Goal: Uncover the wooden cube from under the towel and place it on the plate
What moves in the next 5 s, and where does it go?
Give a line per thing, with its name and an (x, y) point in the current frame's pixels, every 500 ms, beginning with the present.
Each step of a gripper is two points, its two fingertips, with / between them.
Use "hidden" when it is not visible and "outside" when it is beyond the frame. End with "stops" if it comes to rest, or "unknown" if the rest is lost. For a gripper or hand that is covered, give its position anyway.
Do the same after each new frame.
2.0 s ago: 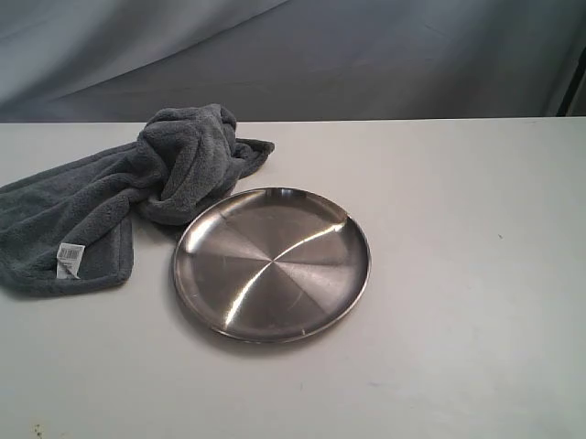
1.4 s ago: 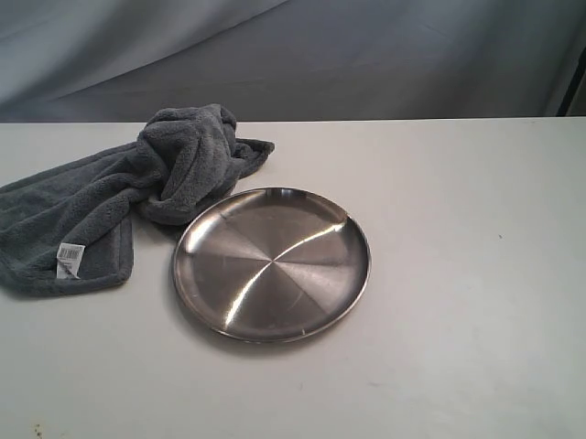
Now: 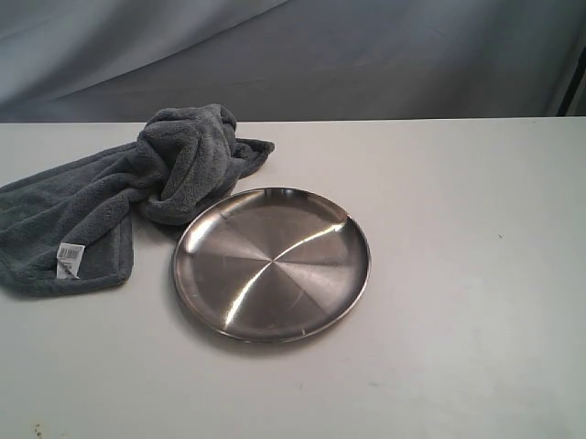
robot's left gripper: outside (99, 35)/(99, 35) (89, 36)/(89, 36) outside outside outside outside outside (113, 2)/(129, 11) (151, 103)/(201, 118) (173, 124)/(208, 135)

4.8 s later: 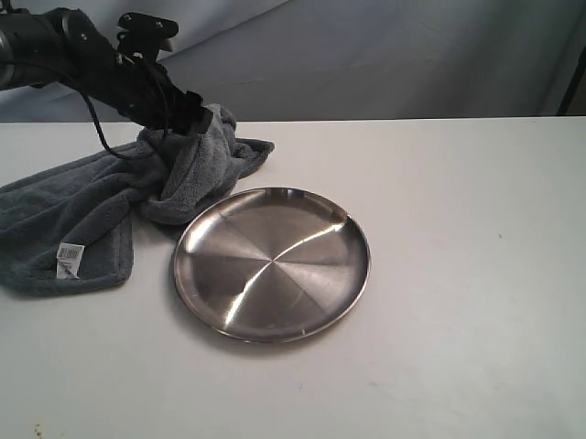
grey towel: (124, 197) (124, 194) (125, 191) (129, 183) (133, 174) (119, 150) (94, 116) (80, 115) (60, 148) (53, 203) (52, 268)
robot's left gripper: (170, 117)/(208, 129) (190, 125)/(193, 126) (182, 109)/(184, 110) (169, 70)/(171, 70) (155, 35)/(157, 36) outside outside outside outside outside outside

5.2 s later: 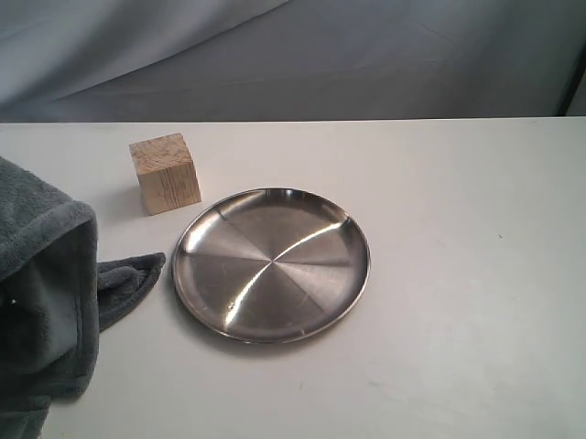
grey towel: (49, 294) (51, 311) (54, 319) (57, 327) (59, 331) (59, 332) (58, 326) (54, 321) (52, 316) stops
robot's left gripper: outside outside (7, 215)/(10, 215) (71, 252)/(74, 252) (88, 276)/(90, 276) (100, 282)/(102, 282) (86, 257)/(132, 261) (39, 250)/(94, 248) (20, 188)/(81, 189) (94, 65)/(97, 66) (107, 81)/(107, 81)

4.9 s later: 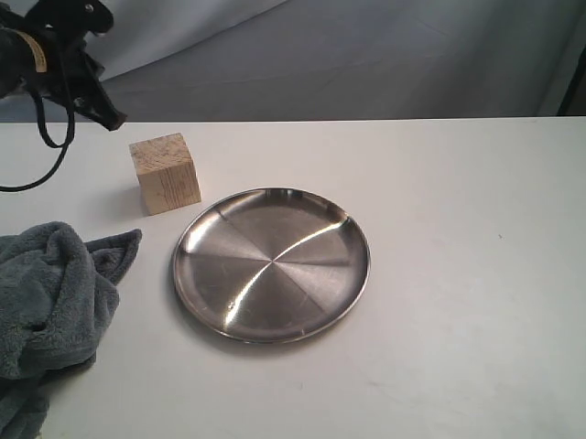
wooden cube: (166, 174) (166, 174) (166, 174) (166, 174) (166, 174) (167, 173) (168, 173) (170, 170) (173, 166) (175, 138) (169, 119)
robot's left gripper: (96, 69)/(96, 69) (131, 124)/(131, 124) (149, 114)/(171, 138) (135, 99)/(176, 153) (144, 126)/(180, 176) (155, 135)/(187, 177) (158, 154)/(184, 189) (158, 154)/(183, 189) (163, 152)/(190, 183) (167, 128)/(196, 156) (156, 82)/(188, 114)

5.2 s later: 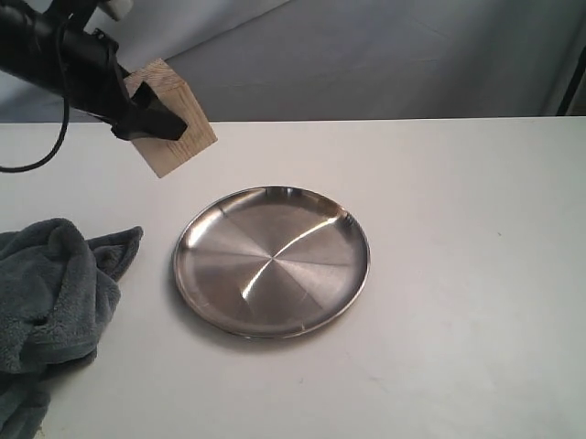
wooden cube: (165, 118) (198, 146) (232, 173) (261, 199) (270, 212) (264, 215) (267, 225) (263, 224) stops
robot's left gripper: (148, 94)/(183, 127) (158, 126)/(207, 171) (219, 148)/(270, 194) (240, 167)/(284, 212) (246, 191)/(288, 231) (242, 183)/(285, 222) (247, 204)/(288, 240) (241, 203)/(284, 237) (232, 191)/(288, 226) (186, 62)/(265, 101) (95, 4)/(197, 51)

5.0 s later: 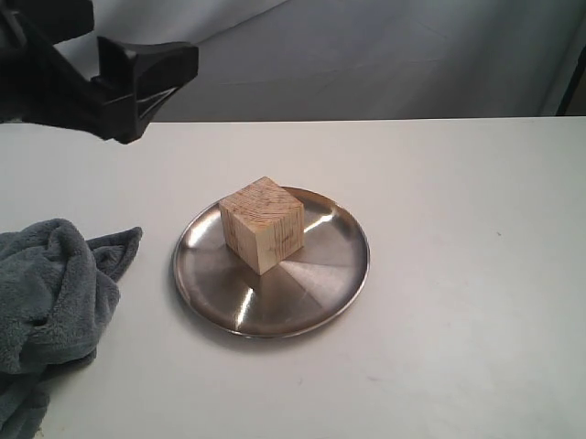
robot's left gripper: (95, 4)/(197, 51) (49, 47)/(147, 91) (35, 127)/(45, 132) (49, 199)/(49, 199) (32, 193)/(32, 193) outside outside outside outside outside outside

